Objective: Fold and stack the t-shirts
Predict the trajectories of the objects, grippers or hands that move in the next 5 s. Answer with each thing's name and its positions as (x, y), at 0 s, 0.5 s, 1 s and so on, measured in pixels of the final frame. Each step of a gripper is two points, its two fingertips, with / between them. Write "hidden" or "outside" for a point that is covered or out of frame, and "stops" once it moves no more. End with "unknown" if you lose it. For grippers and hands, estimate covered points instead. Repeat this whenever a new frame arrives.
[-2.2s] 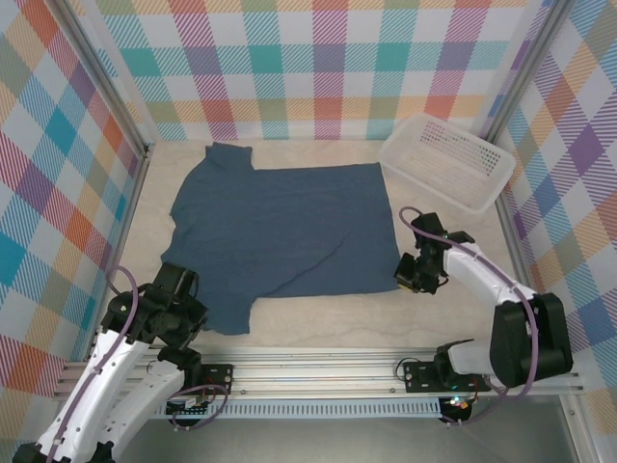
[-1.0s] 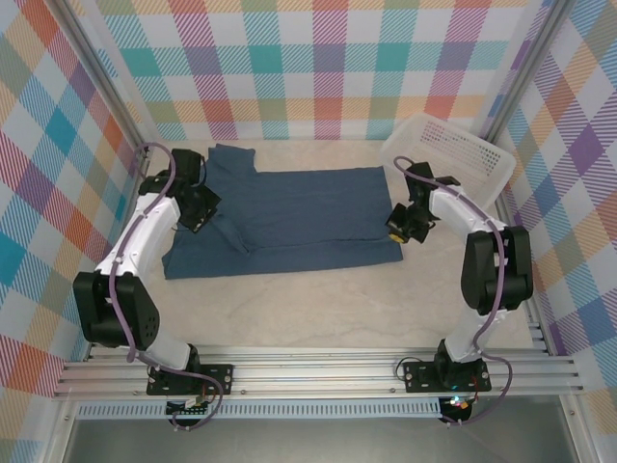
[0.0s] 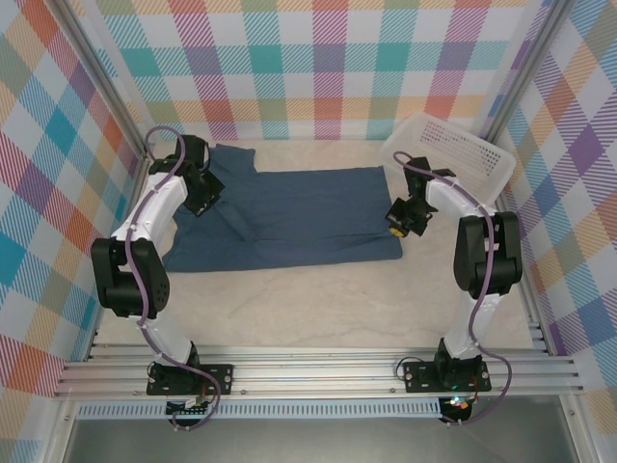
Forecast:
dark blue t-shirt: (278, 214) (278, 214) (278, 213) (278, 213) (279, 218) (281, 234) (286, 250) (294, 267) stops
robot's left gripper: (212, 201)/(212, 201) (208, 198)/(208, 198) (209, 195)/(209, 195) (203, 198)/(214, 186) (210, 237)/(214, 232) (213, 255)/(216, 251) (214, 296)/(218, 291) (211, 313)/(216, 308) (231, 237)/(238, 232) (235, 241)/(242, 237) (237, 245)/(245, 240)
robot's right gripper: (396, 232)/(396, 232) (394, 230)/(394, 230) (395, 230)/(395, 230) (390, 224)/(401, 231) (386, 236)/(388, 238) (380, 244)/(383, 246) (394, 286)/(398, 289) (405, 311)/(411, 316) (390, 271)/(399, 277) (380, 264)/(390, 270) (378, 262)/(387, 268)

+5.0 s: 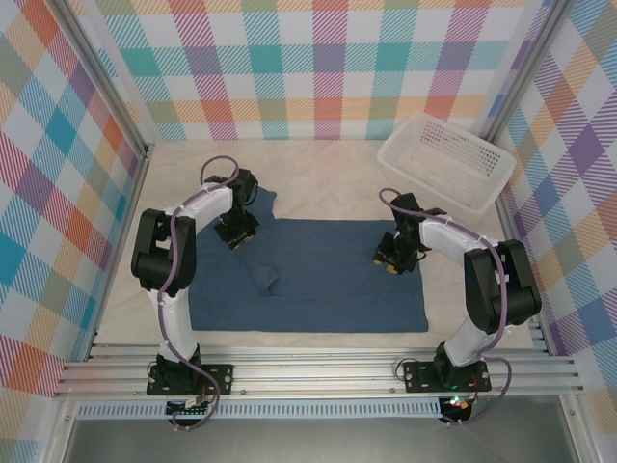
robot's left gripper: (237, 245)/(245, 240) (239, 244)/(246, 239) (242, 242)/(242, 242) (234, 232)/(234, 232) (221, 240)/(233, 232) (280, 261)/(285, 260) (272, 268)/(281, 269) (273, 275)/(281, 277) (277, 272)/(278, 273) stops

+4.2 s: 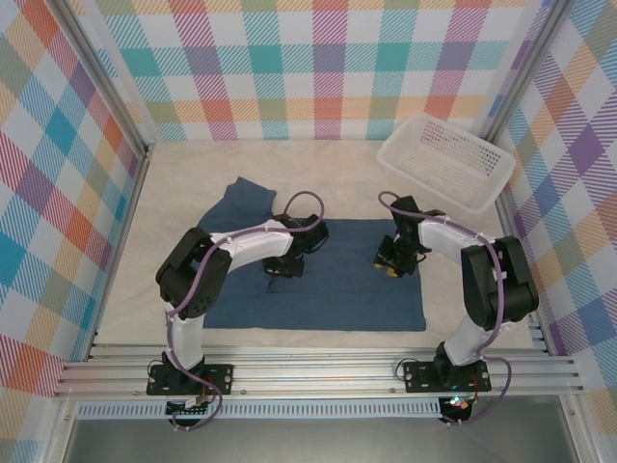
dark blue t-shirt: (293, 265) (293, 265) (293, 265) (293, 265) (293, 265) (293, 265) (293, 265) (282, 268) (279, 269) stops
robot's left gripper: (275, 270)/(280, 271) (276, 268)/(281, 268) (275, 270)/(278, 271) (273, 265)/(273, 265) (276, 262)/(278, 262) (237, 237)/(246, 233) (229, 227)/(235, 222) (213, 249)/(219, 243) (206, 237)/(215, 228) (217, 199)/(225, 190) (217, 192)/(225, 183)
robot's right gripper: (379, 266)/(387, 271) (381, 270)/(389, 275) (381, 270)/(389, 275) (381, 270)/(389, 275) (381, 270)/(389, 275) (383, 258)/(393, 264) (395, 234)/(403, 239) (383, 254)/(391, 260) (383, 242)/(392, 248) (391, 214)/(399, 219) (392, 219)/(397, 222)

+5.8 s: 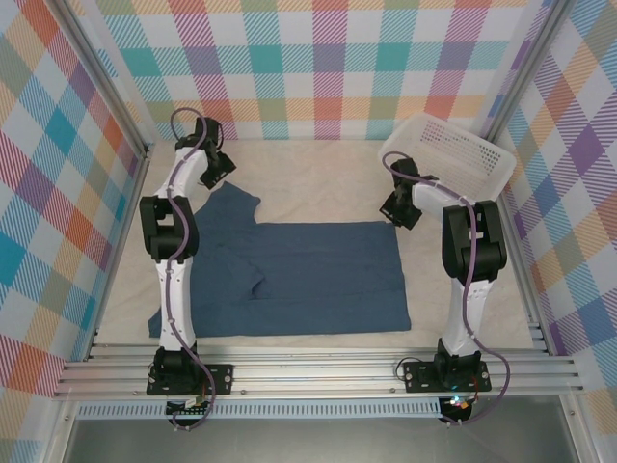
dark blue t-shirt: (277, 270) (277, 270) (277, 270) (277, 269) (277, 268) (279, 264) (283, 260) (287, 256) (288, 263) (288, 273) (288, 274)
robot's left gripper: (214, 182)/(226, 172) (218, 186)/(229, 179) (228, 183)/(228, 183) (230, 180)/(230, 180) (228, 167)/(228, 167) (232, 148)/(232, 148) (226, 165)/(226, 165) (216, 200)/(216, 200) (195, 221)/(195, 221) (180, 250)/(180, 250) (181, 279)/(181, 279)
robot's right gripper: (394, 220)/(394, 220) (388, 220)/(394, 224) (389, 223)/(399, 230) (386, 217)/(395, 223) (393, 223)/(393, 223) (395, 200)/(395, 200) (393, 209)/(393, 209) (394, 219)/(394, 219) (400, 217)/(400, 217) (407, 235)/(407, 235) (407, 252)/(407, 252)

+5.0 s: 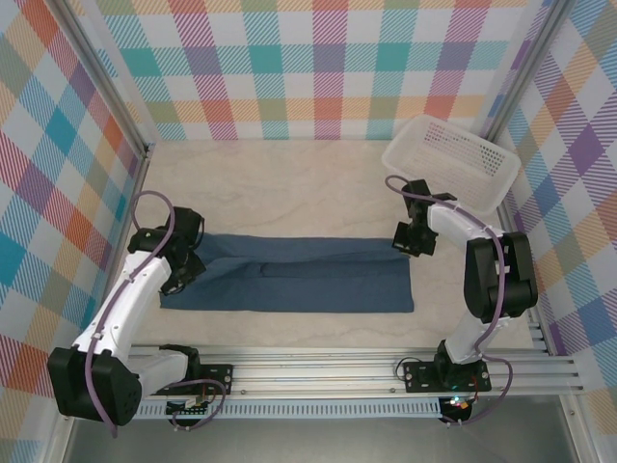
robot's left gripper: (181, 280)/(181, 280) (176, 284)/(176, 284) (179, 291)/(180, 291) (179, 297)/(179, 296) (182, 303)/(182, 303) (181, 280)/(192, 272) (176, 248)/(186, 239) (180, 236)/(186, 230) (182, 238)/(185, 235) (176, 229)/(176, 229) (165, 227)/(175, 219)
robot's right gripper: (407, 252)/(407, 252) (407, 257)/(407, 257) (407, 258)/(407, 258) (408, 259)/(408, 259) (408, 263)/(414, 265) (402, 259)/(404, 260) (401, 276)/(402, 277) (393, 247)/(397, 249) (396, 247)/(400, 249) stops

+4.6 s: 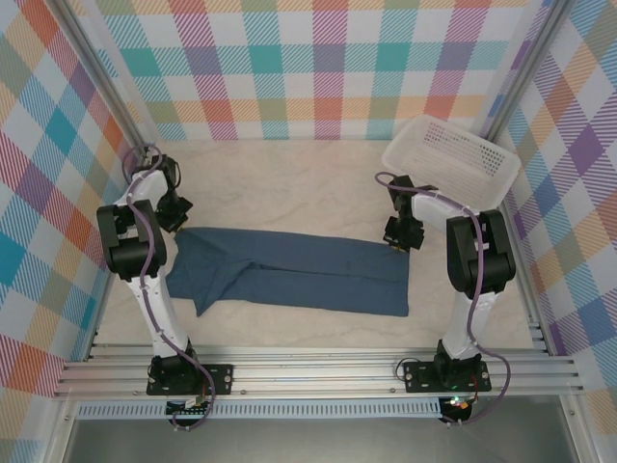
robot's left gripper: (177, 229)/(177, 229) (171, 223)/(180, 215) (181, 261)/(188, 254) (183, 268)/(190, 262) (185, 269)/(190, 264) (189, 265)/(190, 263) (185, 267)/(190, 263) (183, 258)/(189, 253) (184, 254)/(188, 251) (181, 249)/(187, 245) (178, 256)/(186, 251)
robot's right gripper: (399, 247)/(401, 248) (395, 242)/(402, 243) (387, 240)/(394, 242) (386, 244)/(395, 247) stops

